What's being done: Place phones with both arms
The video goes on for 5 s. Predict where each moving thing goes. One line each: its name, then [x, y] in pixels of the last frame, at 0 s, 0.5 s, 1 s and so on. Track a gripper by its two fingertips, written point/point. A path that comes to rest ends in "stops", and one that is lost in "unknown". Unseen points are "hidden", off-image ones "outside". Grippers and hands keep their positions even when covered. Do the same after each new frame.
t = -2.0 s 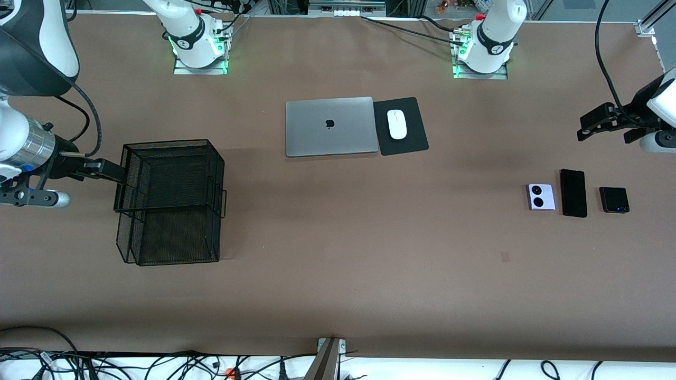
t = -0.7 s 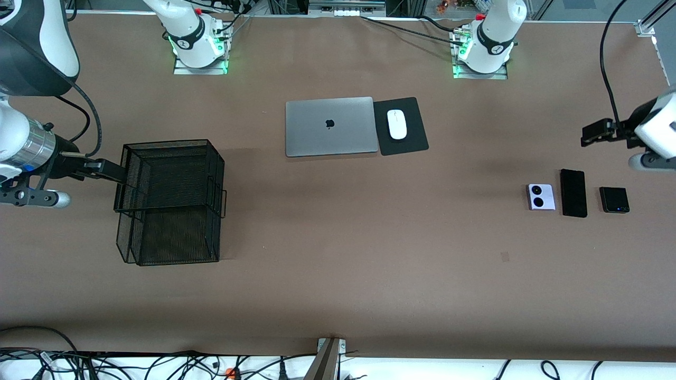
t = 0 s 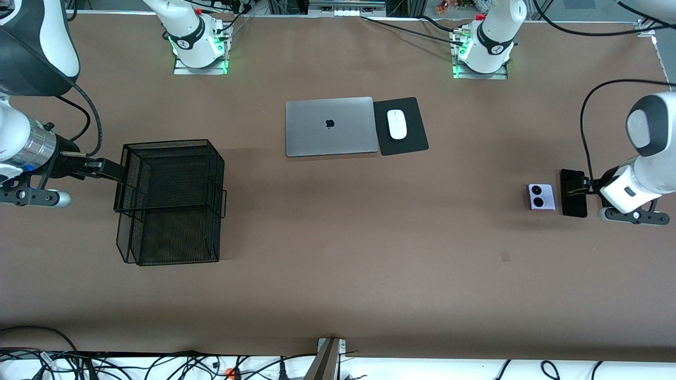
robot's left gripper: [569, 193]/[604, 196] [555, 204]/[586, 207] [534, 206]/[562, 205] [527, 207]/[553, 203] [526, 207]/[552, 203] [528, 206]/[551, 203] [529, 203]/[552, 201] [516, 211]/[541, 207] [438, 211]/[463, 207] [376, 210]/[400, 206] [338, 208]/[363, 205]

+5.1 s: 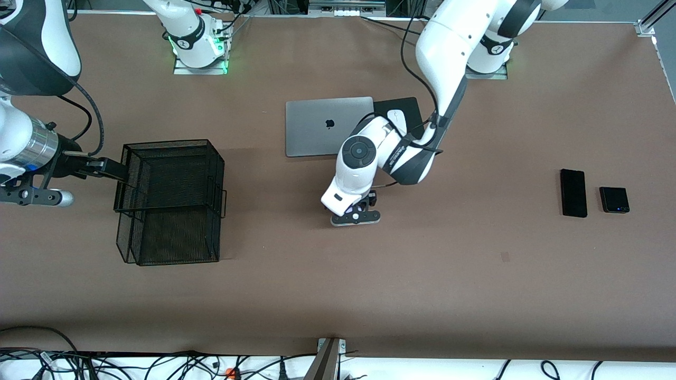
robot's left gripper: [334, 209]/[359, 207] [328, 209]/[351, 208] [325, 211]/[352, 209] [377, 219]/[406, 215] [479, 215]/[512, 215] [563, 210]/[596, 215] [566, 203]/[595, 208] [568, 195]/[596, 199] [568, 194]/[596, 197] [563, 193]/[590, 195] [565, 193]/[589, 195]
robot's right gripper: [88, 176]/[126, 179] [88, 176]/[126, 179] [88, 176]/[126, 179] [89, 176]/[126, 179] [89, 176]/[126, 179] [91, 177]/[128, 180] [195, 189]/[230, 188] [289, 195]/[320, 194] [312, 202]/[341, 202] [325, 204]/[352, 206] [325, 206]/[352, 207]

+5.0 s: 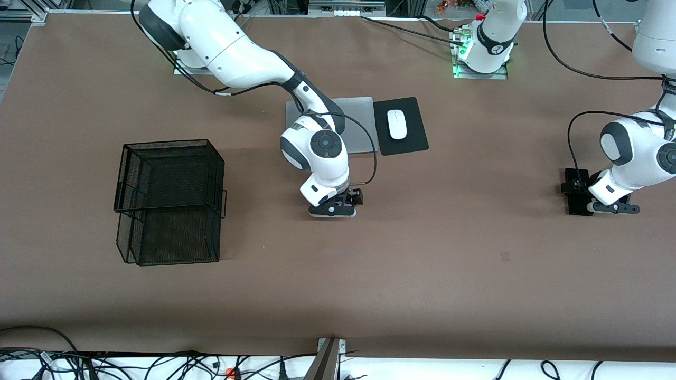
lavender folded phone: hidden hidden hidden hidden hidden [262, 207] [156, 195] [132, 173] [136, 173] [139, 173] [142, 173]
long black smartphone: [578, 192] [578, 192] [583, 201] [584, 202] [584, 209] [575, 212] [509, 222] [432, 214] [401, 209] [369, 205] [353, 203]
robot's left gripper: [565, 193]/[589, 195] [566, 194]/[589, 195] [571, 200]/[594, 203] [571, 202]/[595, 205] [571, 210]/[595, 213] [564, 212]/[587, 216] [496, 223]/[520, 227] [412, 214]/[436, 213] [353, 205]/[376, 204] [341, 203]/[363, 202] [340, 208]/[367, 205]
robot's right gripper: [324, 206]/[352, 207] [325, 207]/[352, 207] [326, 207]/[351, 208] [327, 208]/[350, 209] [315, 208]/[339, 209] [238, 214]/[268, 216] [140, 202]/[171, 201] [119, 179]/[146, 176] [129, 176]/[154, 174] [127, 180]/[155, 177] [126, 180]/[157, 179]

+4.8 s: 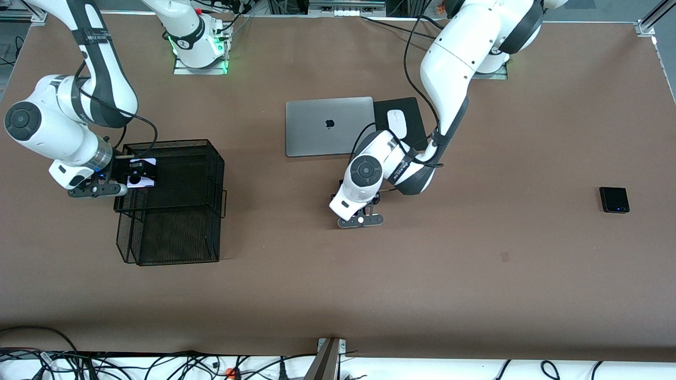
long black smartphone: [353, 203] [353, 203] [353, 203] [353, 203] [353, 203] [353, 203] [353, 203] [353, 203] [353, 204] [329, 210] [289, 214]
robot's left gripper: [340, 205]/[363, 203] [353, 213]/[381, 210] [431, 224]/[463, 224] [537, 222]/[571, 227] [608, 217]/[643, 221] [620, 203]/[651, 205] [608, 200]/[637, 201] [606, 201]/[634, 200] [602, 202]/[630, 202] stops
robot's right gripper: [125, 181]/[154, 179] [143, 179]/[177, 180] [243, 183]/[276, 185] [321, 196]/[350, 194] [334, 202]/[361, 199] [337, 205]/[364, 201] [339, 206]/[365, 201] [339, 206]/[365, 201] [341, 207]/[363, 202] [328, 207]/[351, 204] [266, 217]/[294, 213]

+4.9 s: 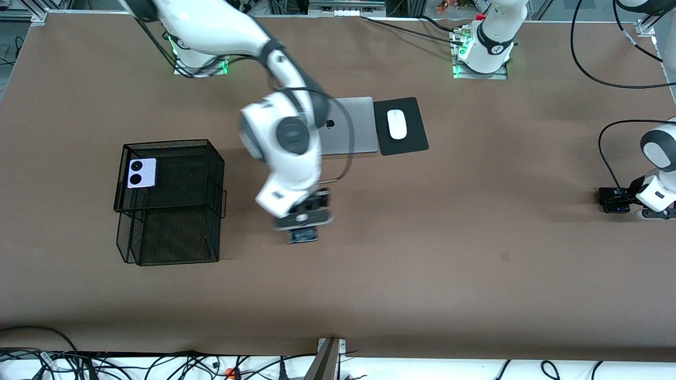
long black smartphone: [303, 216] [227, 202] [165, 184] [167, 165] [170, 170] [173, 175] [178, 177] stops
small black folded phone: [614, 199] [614, 206] [604, 217] [540, 230] hidden hidden hidden hidden hidden [345, 218] [345, 218]
robot's left gripper: [602, 202]/[625, 202] [606, 204]/[629, 204] [591, 220]/[615, 220] [507, 232]/[531, 232] [415, 216]/[439, 214] [355, 197]/[379, 199] [332, 211]/[355, 213] [332, 219]/[355, 219] [336, 221]/[364, 221] [399, 234]/[429, 231] [499, 224]/[535, 222]
robot's right gripper: [284, 214]/[311, 211] [177, 217]/[208, 214] [150, 185]/[178, 184] [156, 164]/[182, 164] [160, 172]/[185, 172] [160, 176]/[186, 176] [164, 178]/[189, 178] [164, 178]/[189, 178] [159, 180]/[190, 180] [180, 181]/[212, 183] [299, 190]/[330, 192]

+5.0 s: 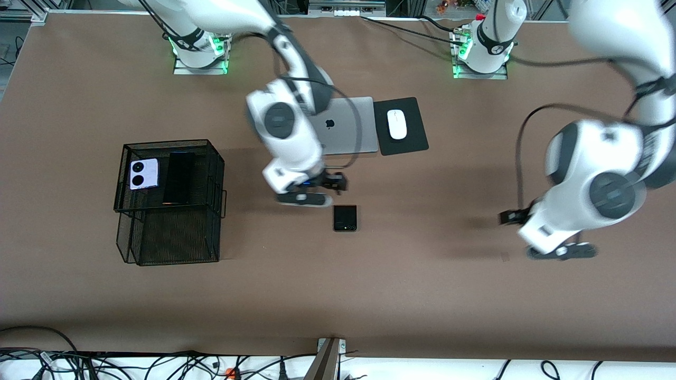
small black folded phone: [345, 218] [345, 218] [345, 218] [345, 218] [346, 218] [335, 219] [256, 220] [174, 222] [155, 225] [158, 225] [163, 224]
robot's left gripper: [506, 221]/[543, 219] [551, 179]/[592, 181] [573, 144]/[616, 147] [582, 126]/[628, 129] [587, 121]/[634, 123] [586, 122]/[633, 124] [585, 120]/[632, 122] stops
robot's right gripper: [306, 190]/[337, 192] [332, 209]/[360, 209] [331, 216]/[359, 214] [332, 217]/[359, 214] [334, 218]/[357, 216] [327, 218]/[350, 216] [247, 216]/[277, 217] [152, 218]/[183, 218] [142, 224]/[166, 224] [151, 225]/[175, 225] [146, 228]/[175, 228]

